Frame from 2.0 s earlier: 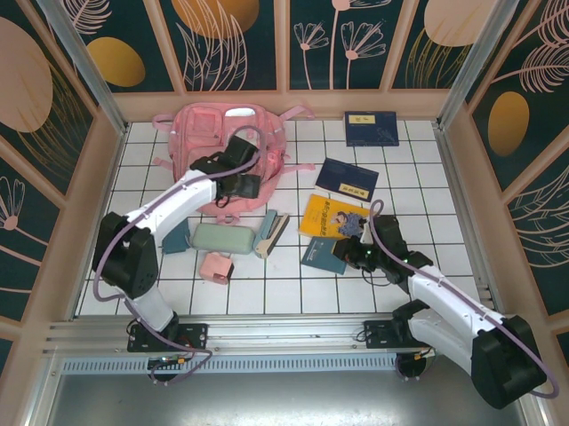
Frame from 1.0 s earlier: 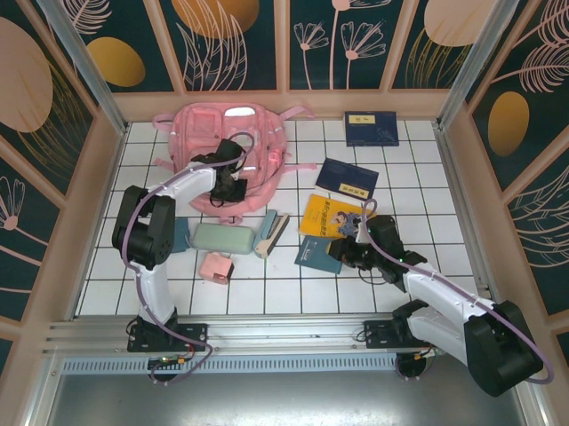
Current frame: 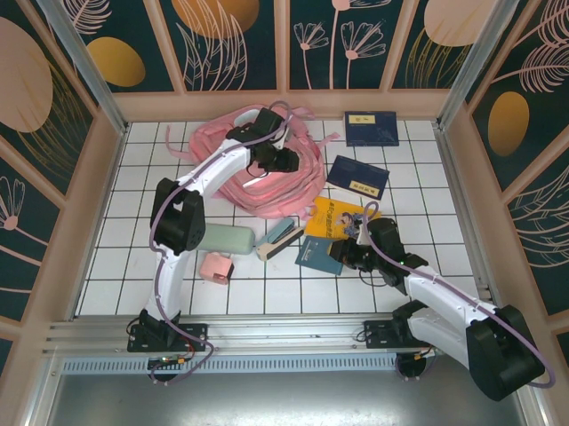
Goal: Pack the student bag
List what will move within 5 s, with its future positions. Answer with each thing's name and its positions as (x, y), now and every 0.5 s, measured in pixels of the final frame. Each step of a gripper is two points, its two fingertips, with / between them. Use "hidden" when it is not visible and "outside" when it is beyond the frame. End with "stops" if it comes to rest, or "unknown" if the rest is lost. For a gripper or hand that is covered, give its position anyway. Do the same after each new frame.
pink backpack: (259, 162) (259, 162) (259, 162) (259, 157) (260, 152) (261, 157) (263, 161) (264, 159) (260, 155) (252, 153) (251, 153)
small teal notebook: (320, 255) (320, 256) (320, 256) (331, 254) (332, 241) (334, 248) (335, 253) (329, 225) (302, 182) (265, 142) (257, 148)
robot's left gripper: (283, 167)/(294, 167) (289, 184)/(301, 187) (290, 188)/(293, 189) (287, 169)/(287, 169) (289, 155)/(290, 155) (295, 173)/(296, 173) (298, 179)/(298, 179) (283, 143)/(284, 143) (251, 104)/(252, 104) (248, 97)/(248, 97) (255, 99)/(256, 99)
robot's right gripper: (329, 251)/(332, 252) (329, 252)/(332, 253) (330, 252)/(332, 254) (337, 249)/(340, 250) (338, 236)/(341, 237) (340, 246)/(343, 247) (341, 249)/(344, 251) (342, 227)/(345, 228) (305, 172)/(308, 174) (271, 137)/(274, 139) (241, 146)/(243, 149)

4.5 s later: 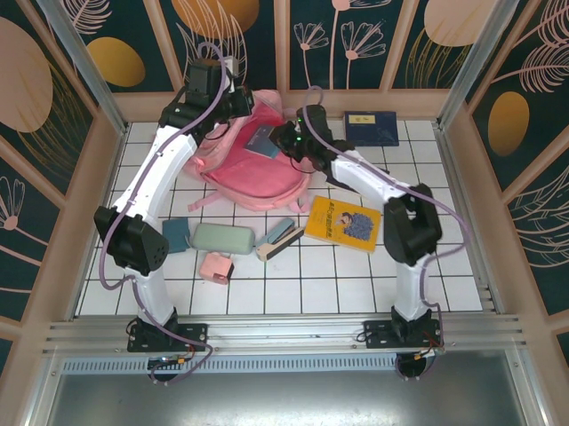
small teal notebook: (265, 142) (257, 148) (249, 153) hidden hidden hidden hidden hidden hidden hidden hidden
robot's left gripper: (248, 97)/(248, 97) (255, 99)/(256, 99) (249, 98)/(249, 98) (247, 103)/(247, 103) (266, 137)/(266, 137) (278, 160)/(291, 158) (308, 204)/(322, 203) (308, 212)/(321, 210) (309, 213)/(321, 212) (309, 213)/(320, 213) (301, 208)/(316, 207)
robot's right gripper: (272, 137)/(274, 139) (241, 146)/(243, 149) (238, 145)/(251, 157) (291, 158)/(309, 167) (369, 224)/(385, 239) (372, 232)/(386, 248) (367, 228)/(381, 243) (365, 229)/(377, 243) (364, 227)/(372, 237) (365, 221)/(370, 227) (366, 220)/(368, 223)

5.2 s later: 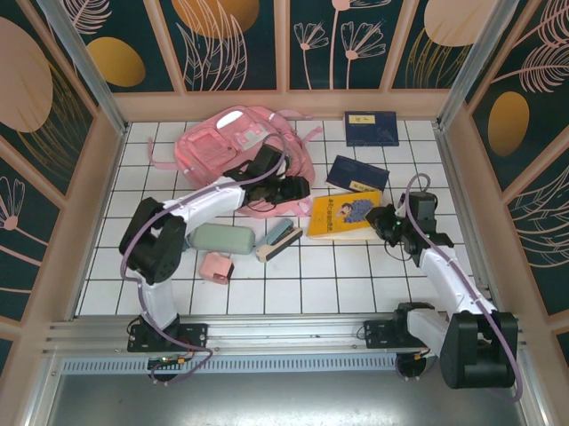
yellow illustrated book: (345, 215) (343, 201) (336, 191) (327, 182) (326, 184) (330, 185) (328, 180) (324, 174) (324, 167) (326, 164) (332, 167)
robot's left gripper: (292, 196)/(307, 193) (296, 194)/(310, 187) (275, 165)/(292, 163) (300, 161)/(309, 161) (312, 171)/(311, 171) (315, 176)/(315, 176) (310, 175)/(309, 174) (309, 166)/(308, 164) (307, 159)/(306, 157) (311, 158)/(309, 157) (316, 163)/(315, 161)
robot's right gripper: (367, 216)/(369, 219) (367, 198)/(368, 201) (357, 180)/(360, 182) (352, 172)/(354, 174) (355, 167)/(356, 170) (360, 159)/(364, 166) (377, 139)/(388, 151) (366, 192)/(381, 212) (358, 192)/(358, 203) (343, 182)/(343, 191) (343, 168)/(346, 175)

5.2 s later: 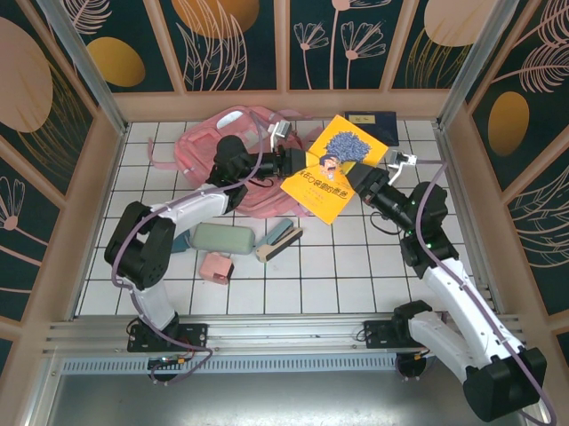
yellow illustrated book: (334, 168) (343, 181) (360, 203) (365, 218) (362, 225) (361, 227) (361, 229) (361, 229) (358, 226) (337, 207) (295, 171)
robot's left gripper: (318, 162)/(317, 161) (317, 162)/(321, 158) (277, 161)/(297, 164) (276, 183)/(292, 188) (278, 188)/(295, 193) (281, 193)/(290, 197) (280, 190)/(291, 193) (280, 187)/(287, 189) (284, 188)/(284, 188) (263, 129)/(263, 129) (260, 119)/(261, 119)
robot's right gripper: (344, 164)/(348, 170) (351, 174)/(352, 176) (370, 199)/(373, 201) (373, 211)/(376, 213) (370, 217)/(373, 219) (370, 219)/(372, 222) (369, 221)/(371, 223) (368, 221)/(371, 223) (368, 221)/(370, 224) (348, 202)/(350, 204) (304, 162)/(306, 165)

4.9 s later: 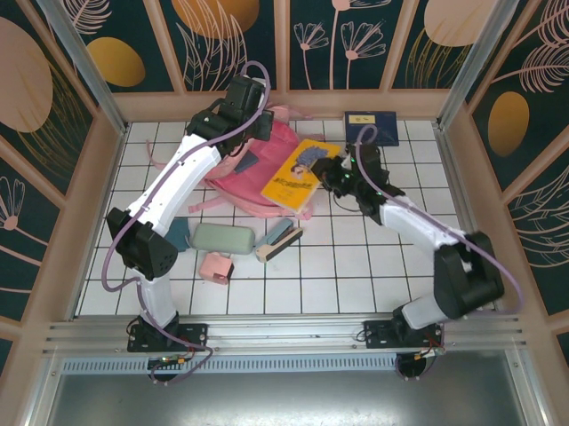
yellow illustrated book: (301, 176) (269, 152) hidden hidden hidden (247, 141) hidden hidden hidden hidden hidden
navy notebook with yellow label: (357, 178) (357, 178) (357, 178) (357, 178) (357, 178) (357, 178) (357, 178) (352, 184) (339, 200) (331, 203) (329, 209)
robot's left gripper: (259, 119)/(259, 119) (269, 121)/(269, 121) (265, 120)/(266, 120) (261, 117)/(261, 117) (254, 116)/(254, 116) (265, 126)/(265, 126) (273, 144)/(273, 144) (274, 146)/(274, 146) (274, 150)/(274, 150) (275, 153)/(275, 153) (281, 161)/(281, 161)
robot's right gripper: (312, 167)/(313, 170) (273, 148)/(274, 151) (245, 132)/(252, 145) (246, 136)/(257, 151) (272, 138)/(284, 149) (370, 136)/(385, 150) (383, 150)/(399, 164) (371, 160)/(386, 172) (342, 189)/(357, 200) (341, 187)/(356, 198) (329, 190)/(340, 204)

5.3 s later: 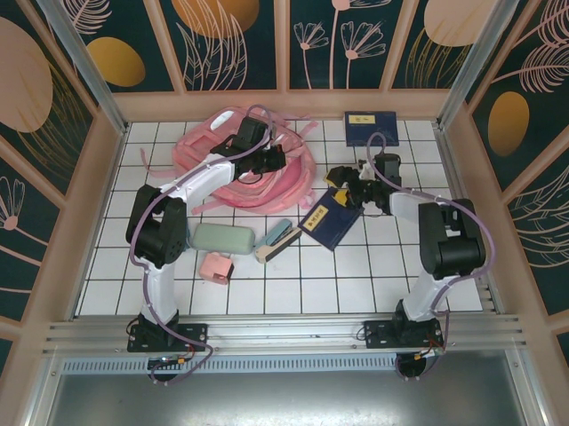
navy notebook with yellow label: (331, 218) (333, 219) (333, 219) (333, 219) (332, 219) (331, 219) (331, 215) (333, 213) (338, 218) (341, 223) (343, 226)
robot's left gripper: (281, 161)/(281, 161) (278, 158)/(290, 157) (314, 181)/(332, 183) (317, 193)/(335, 194) (318, 197)/(337, 198) (323, 202)/(341, 200) (325, 201)/(342, 198) (326, 202)/(343, 197) (329, 204)/(343, 197) (321, 203)/(338, 199) (291, 154)/(313, 159)
robot's right gripper: (325, 179)/(333, 194) (344, 189)/(359, 203) (347, 221)/(359, 236) (344, 220)/(355, 235) (342, 221)/(354, 236) (337, 220)/(348, 236) (337, 211)/(346, 227) (339, 202)/(346, 216) (339, 209)/(343, 218) (346, 220)/(347, 221) (350, 226)/(351, 228)

